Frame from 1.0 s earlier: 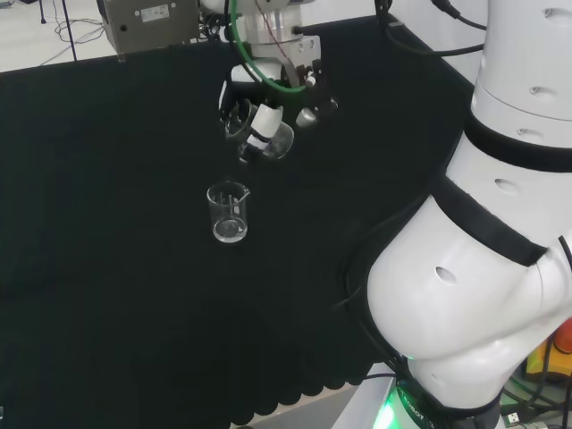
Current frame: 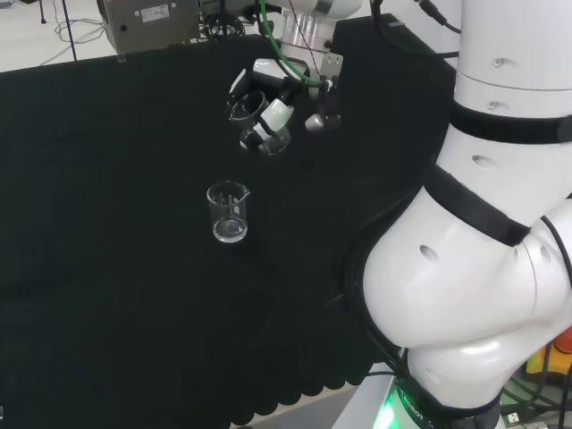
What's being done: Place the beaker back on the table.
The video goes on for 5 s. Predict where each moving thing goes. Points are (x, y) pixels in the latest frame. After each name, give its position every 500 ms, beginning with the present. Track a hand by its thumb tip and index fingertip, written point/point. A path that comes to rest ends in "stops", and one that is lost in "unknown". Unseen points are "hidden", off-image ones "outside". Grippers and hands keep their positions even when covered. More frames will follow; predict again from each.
clear glass beaker: (260, 123) (259, 130) (252, 137) (249, 142) (248, 146) (248, 149) (248, 150) (249, 151) (250, 152) (253, 156) (253, 156)
white and black robot hand: (245, 144)/(231, 106) (244, 147)/(234, 110) (238, 153)/(228, 120) (235, 156)/(225, 125) (235, 160)/(225, 130) (235, 164)/(226, 134) (235, 164)/(226, 135) (236, 166)/(226, 137) (234, 160)/(222, 135) (239, 159)/(224, 132) (248, 152)/(232, 117)

